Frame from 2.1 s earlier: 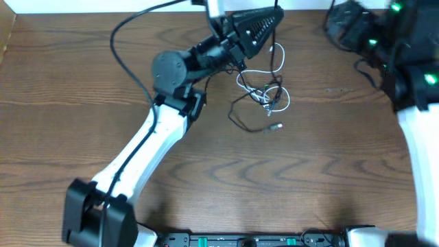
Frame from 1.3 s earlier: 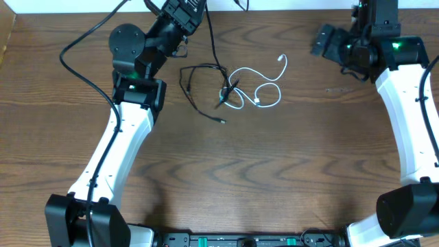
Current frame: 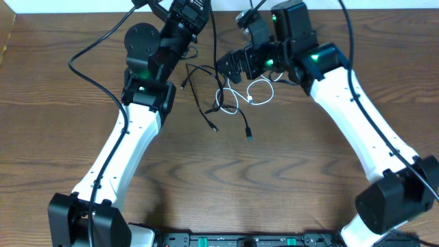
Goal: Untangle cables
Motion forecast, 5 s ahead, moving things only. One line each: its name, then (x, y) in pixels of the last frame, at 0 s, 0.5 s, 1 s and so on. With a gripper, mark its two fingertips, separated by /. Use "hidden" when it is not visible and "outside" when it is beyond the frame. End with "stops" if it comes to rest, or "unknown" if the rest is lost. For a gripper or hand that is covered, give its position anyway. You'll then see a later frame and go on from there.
long black cable: (220, 62) (219, 58) (219, 58) (221, 48) (223, 38) (200, 42) (171, 50) (156, 67) (155, 72) (141, 65) (145, 65)
short black cable: (206, 89) (204, 88) (204, 88) (215, 86) (226, 84) (245, 82) (290, 78) (340, 77) (340, 87) (341, 98) (343, 91)
white cable: (251, 89) (251, 89) (251, 89) (250, 83) (250, 78) (247, 64) (256, 60) (275, 60) (277, 63) stops
robot's left gripper: outside outside outside outside outside (122, 2)/(122, 1) (89, 29)/(89, 28) (62, 39)/(62, 37) outside outside outside
robot's right gripper: (216, 65)/(241, 52) (214, 58)/(240, 47) (200, 55)/(232, 57) (222, 42)/(252, 53) (266, 62)/(271, 64) (271, 66)/(271, 66) (333, 59)/(333, 59) (395, 50)/(395, 50) (388, 53)/(388, 53) (382, 54)/(385, 57) (346, 40)/(371, 55)

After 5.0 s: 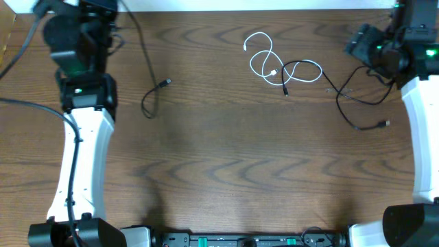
long black cable: (145, 65) (177, 65) (185, 68) (187, 69) (191, 69) (199, 69) (207, 69) (213, 65) (211, 72) (209, 72) (207, 74)
robot's left gripper: outside outside outside outside outside (148, 22)/(161, 6) (167, 27)/(185, 17) (193, 22)/(212, 23) (173, 24)/(190, 17) (193, 32)/(207, 24) (206, 38)/(218, 30)
robot's right gripper: (346, 40)/(371, 55) (237, 52)/(267, 38) (183, 69)/(205, 46) (186, 57)/(195, 49) (190, 53)/(190, 53) (188, 57)/(188, 57) (217, 33)/(217, 33) (221, 32)/(221, 32) (211, 59)/(211, 59) (207, 63)/(207, 63) (203, 63)/(203, 63)

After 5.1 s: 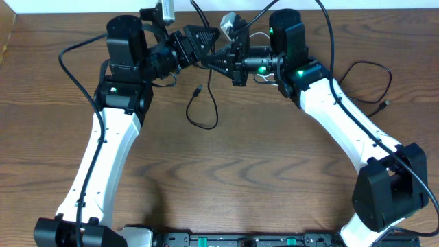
long black cable: (206, 74) (206, 74) (206, 74) (206, 74) (207, 64) (207, 54) (194, 40) (184, 29) (190, 30) (177, 39) (132, 40)
robot's left gripper: (206, 39)/(218, 32) (208, 39)/(215, 33) (211, 37)/(213, 35) (214, 39)/(215, 38) (210, 35)/(211, 35) outside outside outside outside outside (36, 41)/(54, 18)
robot's right gripper: (203, 62)/(203, 62) (203, 62)/(203, 62) (203, 62)/(203, 62) (203, 62)/(203, 62) (203, 67)/(208, 55) (216, 67)/(224, 49) (218, 71)/(225, 54) (219, 75)/(226, 60) (219, 77)/(226, 61) (220, 80)/(227, 65) (220, 81)/(227, 66)

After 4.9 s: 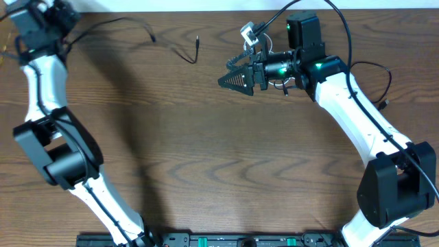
long black cable: (134, 34) (127, 65) (123, 63) (123, 63) (122, 53) (121, 44) (109, 38) (103, 40) (103, 40) (104, 36) (103, 33)
robot's left gripper: (47, 28)/(64, 6) (75, 57)/(89, 35) (148, 85)/(168, 66) (152, 98)/(172, 78) (159, 95)/(172, 80) (152, 57)/(152, 56) (102, 55)/(119, 33) (126, 68)/(142, 48) (144, 72)/(164, 54) (145, 63)/(155, 52) (138, 47)/(147, 35)
robot's right gripper: (220, 81)/(227, 67) (220, 77)/(231, 63) (220, 77)/(233, 64) (220, 78)/(233, 64) (221, 78)/(233, 64) (221, 78)/(233, 66) (221, 80)/(234, 68) (223, 75)/(240, 65) (223, 73)/(241, 62) (223, 73)/(241, 63) (224, 77)/(243, 69)

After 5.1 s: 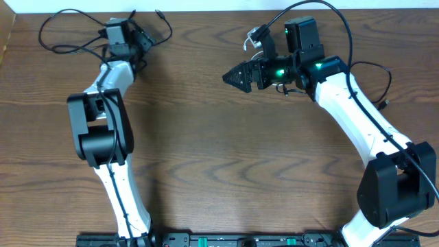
robot's left gripper: (135, 49)/(147, 32) (160, 48)/(175, 27) (195, 73)/(219, 62) (193, 75)/(218, 65) stops
robot's right gripper: (224, 77)/(243, 70) (257, 60)/(282, 66) (334, 75)/(364, 93) (379, 67)/(399, 86) (373, 59)/(397, 80) (372, 53)/(391, 74) (375, 57)/(384, 69) (374, 59)/(378, 64) (356, 57)/(356, 57) (365, 46)/(383, 64) (377, 68)/(400, 76)

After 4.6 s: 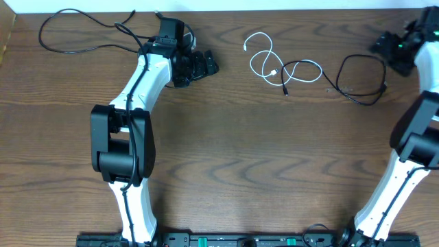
short black cable: (342, 80) (342, 80) (338, 80) (327, 81) (313, 83) stops
robot's right gripper: (375, 50)/(397, 66) (377, 67)/(399, 74) (388, 72)/(388, 72) (358, 65)/(358, 65) (322, 26)/(322, 26) (300, 63)/(322, 65) (304, 78)/(321, 81) (304, 86)/(319, 90) (310, 85)/(313, 86) (311, 69)/(320, 72) (311, 80)/(315, 82)

